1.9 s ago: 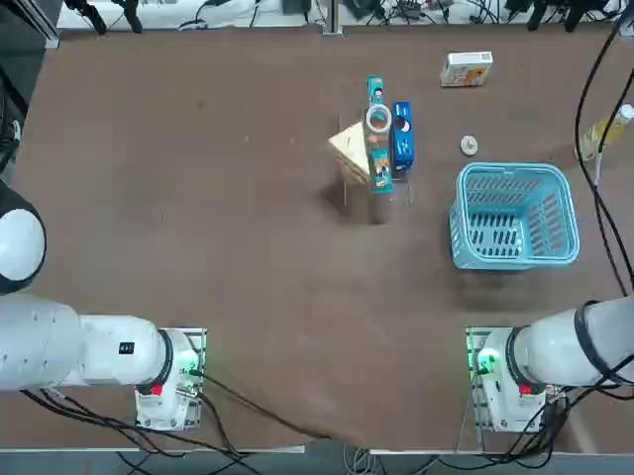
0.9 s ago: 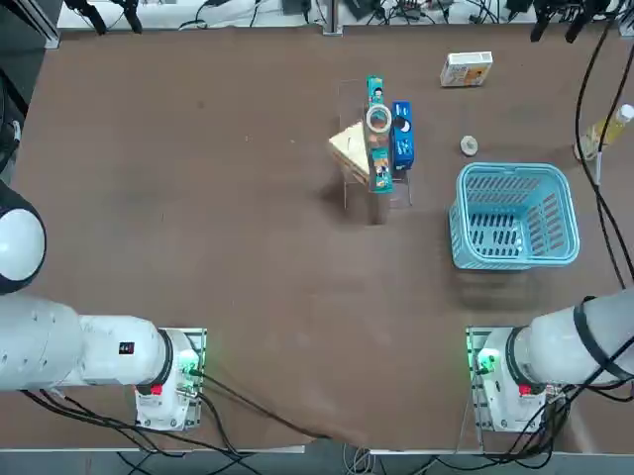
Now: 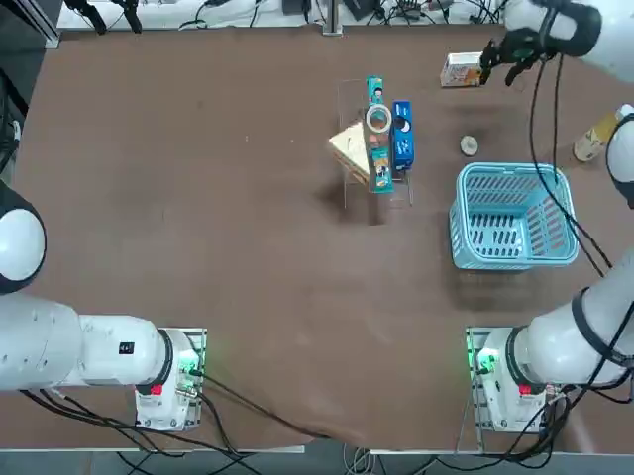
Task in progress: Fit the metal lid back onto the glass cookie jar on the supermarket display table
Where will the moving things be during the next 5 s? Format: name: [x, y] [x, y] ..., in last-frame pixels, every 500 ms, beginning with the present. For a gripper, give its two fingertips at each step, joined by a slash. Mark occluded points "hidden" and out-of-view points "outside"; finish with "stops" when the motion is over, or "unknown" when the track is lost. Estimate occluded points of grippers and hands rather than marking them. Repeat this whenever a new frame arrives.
small round metal lid: [469, 145] [469, 145] [469, 145] [469, 145] [469, 145] [469, 145] [470, 131] [465, 92] [432, 80] [400, 85] [387, 96]
right gripper: [482, 83]/[508, 85] [463, 116]/[487, 116] [461, 130]/[484, 130] [461, 140]/[482, 140] [461, 144]/[480, 144] [464, 145]/[476, 145] [465, 131]/[475, 132] [460, 92]/[472, 93] [427, 79]/[439, 81] [396, 83]/[407, 86] [382, 91]/[393, 96]

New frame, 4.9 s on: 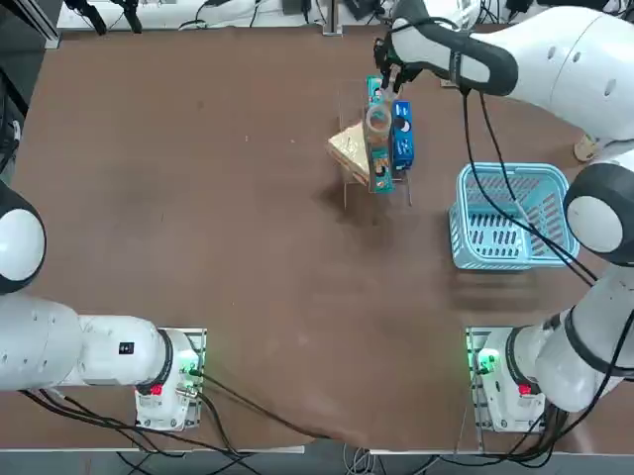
small round metal lid: [389, 92] [381, 106] [377, 115] stops
right gripper: [384, 88]/[395, 92] [376, 101]/[387, 106] [371, 113]/[382, 117] [373, 113]/[383, 117] [373, 114]/[384, 119] stops

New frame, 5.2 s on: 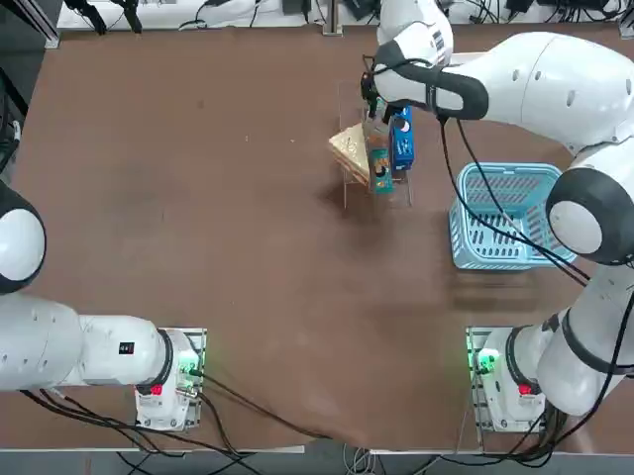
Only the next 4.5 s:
right gripper: [371, 117]/[386, 123] [369, 116]/[389, 124] [372, 97]/[397, 106] [405, 68]/[433, 78] [443, 50]/[475, 58] [478, 40]/[514, 44] [513, 29]/[552, 31] [528, 24]/[568, 25] [530, 23]/[572, 23] [531, 23]/[573, 23]

